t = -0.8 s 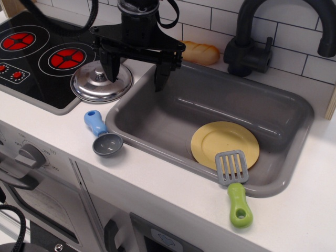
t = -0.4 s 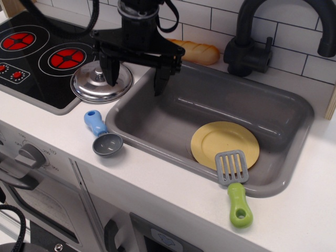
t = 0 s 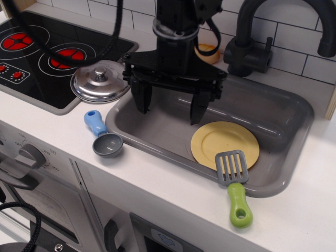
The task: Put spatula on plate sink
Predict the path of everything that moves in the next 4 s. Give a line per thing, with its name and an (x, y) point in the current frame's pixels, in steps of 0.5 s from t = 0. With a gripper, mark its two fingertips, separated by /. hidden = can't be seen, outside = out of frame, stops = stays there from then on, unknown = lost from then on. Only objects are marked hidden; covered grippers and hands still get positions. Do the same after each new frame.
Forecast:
green-handled gray spatula: (235, 188) (235, 188) (235, 188) (235, 188) (233, 170) (225, 136) (222, 121) (230, 124) (231, 134)
black robot gripper: (144, 113)/(194, 125) (183, 152)/(242, 163) (201, 188)/(260, 194) (217, 213)/(273, 216) (219, 199)/(260, 200) (212, 166)/(239, 164) (209, 151)/(234, 148) (220, 152)/(242, 150) (219, 156)/(245, 155)

